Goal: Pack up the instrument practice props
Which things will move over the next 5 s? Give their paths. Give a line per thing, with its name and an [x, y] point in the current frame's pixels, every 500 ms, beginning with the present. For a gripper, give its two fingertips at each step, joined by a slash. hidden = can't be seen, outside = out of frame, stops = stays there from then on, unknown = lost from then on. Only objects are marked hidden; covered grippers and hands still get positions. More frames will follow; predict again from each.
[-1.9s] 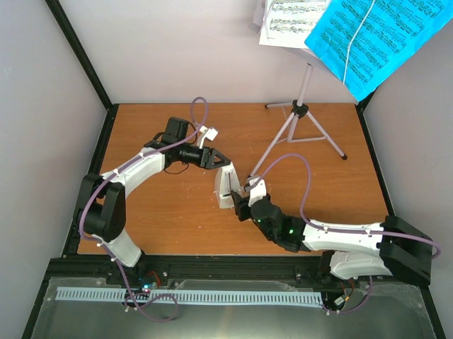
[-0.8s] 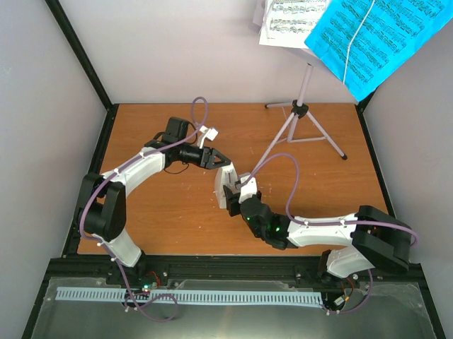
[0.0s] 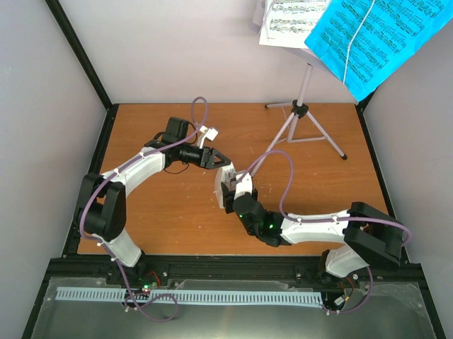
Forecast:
robot's left gripper: [225, 162]/[230, 164] [225, 162]/[230, 164] [225, 162]/[230, 164] [224, 162]/[230, 164] [220, 160]/[230, 163] [204, 147]/[218, 154] [214, 156]/[226, 173] [225, 162]/[234, 178] stops
robot's right gripper: [223, 183]/[237, 179] [222, 182]/[237, 178] [221, 181]/[236, 177] [218, 186]/[239, 179] [220, 189]/[246, 179] [236, 190]/[260, 176] [262, 178]/[284, 174] [261, 182]/[281, 179] [262, 184]/[282, 182] stops

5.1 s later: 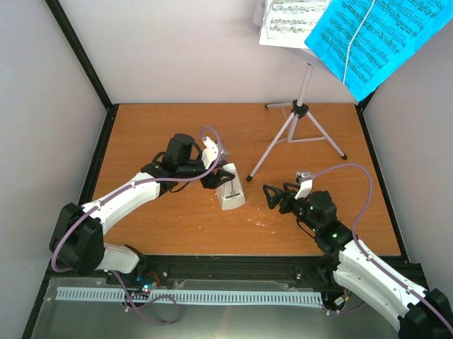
white metronome: [230, 187] [226, 183] [222, 178] [219, 175] [220, 177] [227, 181] [228, 182] [229, 183] [230, 181] stops
robot's left gripper: [227, 164]/[234, 177] [229, 166]/[234, 175] [226, 162]/[233, 171] [205, 154]/[220, 160] [208, 173]/[226, 177] [216, 182]/[232, 189] [213, 157]/[228, 173] [225, 164]/[232, 175] [226, 159]/[232, 168] stops
robot's right gripper: [264, 186]/[284, 184] [264, 186]/[284, 184] [265, 187]/[285, 184] [268, 186]/[288, 185] [266, 187]/[287, 186] [257, 195]/[277, 189] [241, 205]/[260, 192] [237, 206]/[256, 192] [237, 211]/[257, 197] [231, 206]/[250, 190] [236, 200]/[247, 191]

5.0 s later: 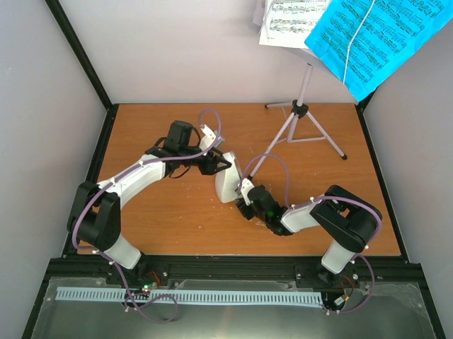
white metronome: [229, 179] [229, 179] [231, 183] [226, 184] [210, 187] [210, 187] [207, 181] [198, 165] [190, 153] stops
robot's left gripper: [225, 158]/[231, 166] [226, 159]/[231, 167] [219, 156]/[231, 176] [195, 131]/[214, 151] [185, 115]/[208, 131] [175, 124]/[201, 135] [164, 119]/[192, 126] [156, 117]/[185, 121] [160, 121]/[188, 126] [166, 117]/[193, 129] [228, 126]/[244, 138]
robot's right gripper: [236, 200]/[247, 191] [235, 202]/[251, 188] [249, 185]/[271, 176] [244, 182]/[258, 177] [213, 207]/[223, 196] [209, 186]/[223, 164] [204, 182]/[211, 168] [191, 158]/[204, 150] [171, 146]/[193, 138] [200, 143]/[228, 131] [274, 145]/[302, 144]

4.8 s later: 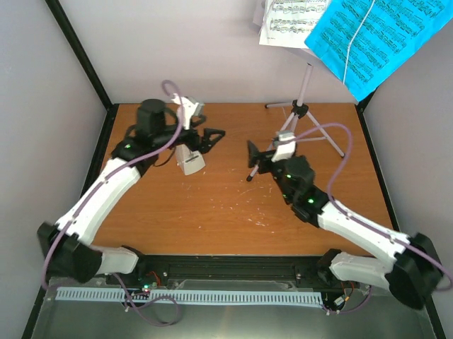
pink tripod music stand: [307, 79] [307, 79] [307, 79] [306, 79] [299, 81] [290, 82] [265, 85] [262, 86] [270, 89] stops
white sheet music: [300, 10] [300, 10] [300, 10] [298, 10] [288, 13] [276, 16] [243, 22] [239, 25] [246, 29] stops
blue sheet music: [379, 32] [379, 32] [379, 32] [377, 32] [370, 34] [362, 37] [333, 36] [331, 37] [344, 40] [348, 41] [348, 41]
robot's left gripper: [207, 119]/[225, 134] [248, 123]/[261, 132] [274, 136]/[285, 145] [277, 137]/[284, 143] [283, 138]/[284, 139] [266, 145]/[268, 147] [245, 152]/[247, 153] [246, 155]/[255, 156] [257, 163]/[271, 167] [220, 122]/[241, 131] [150, 131]/[171, 130]
robot's right gripper: [248, 142]/[276, 136] [288, 166]/[315, 168] [299, 170]/[326, 175] [298, 170]/[325, 176] [297, 170]/[324, 176] [297, 170]/[324, 176] [297, 170]/[323, 176] [296, 170]/[323, 175] [297, 169]/[323, 175] [283, 173]/[308, 174] [262, 153]/[283, 156]

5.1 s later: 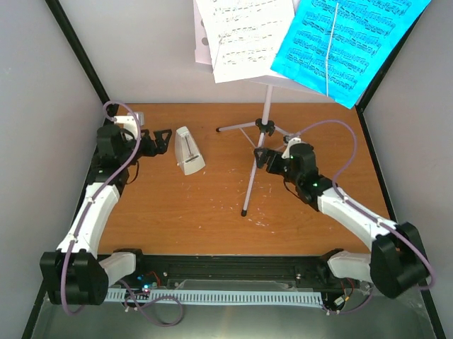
pink tripod music stand: [272, 90] [270, 94] [269, 97] [268, 99] stops
white sheet music: [248, 30] [245, 35] [241, 40] [239, 42] stops
robot's left gripper: [148, 131]/[170, 131] [131, 125]/[158, 126] [130, 125]/[158, 126] [133, 125]/[160, 127] [131, 127]/[158, 128] [135, 120]/[160, 123] [154, 100]/[169, 108] [144, 54]/[159, 63] [158, 19]/[170, 31] [159, 5]/[168, 19] outside/[168, 6]
robot's right gripper: [255, 151]/[276, 155] [252, 150]/[260, 151] [252, 156]/[255, 156] [251, 168]/[254, 167] [251, 164]/[257, 162] [253, 158]/[275, 150] [249, 172]/[262, 157] [231, 178]/[240, 158] [229, 156]/[239, 135] [227, 141]/[235, 125] [225, 120]/[233, 107]

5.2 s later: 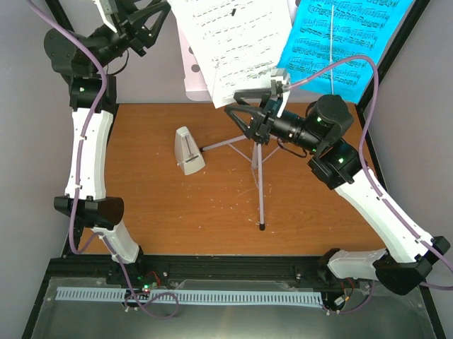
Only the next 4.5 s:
white sheet music: [236, 42] [236, 42] [236, 42] [236, 41] [236, 41] [234, 40] [220, 37] [176, 40] [118, 46] [145, 93]
robot's left gripper: outside/[168, 4] outside/[168, 1] outside/[172, 2] outside outside outside outside outside [56, 25]/[56, 25] [100, 81]/[100, 81]
robot's right gripper: [226, 108]/[234, 96] [220, 82]/[229, 75] [217, 55]/[227, 50] [212, 44]/[222, 41] [211, 39]/[218, 38] [212, 38]/[213, 38] [215, 40]/[216, 40] [217, 40]/[217, 39] [217, 41]/[221, 39] [210, 48]/[222, 42]

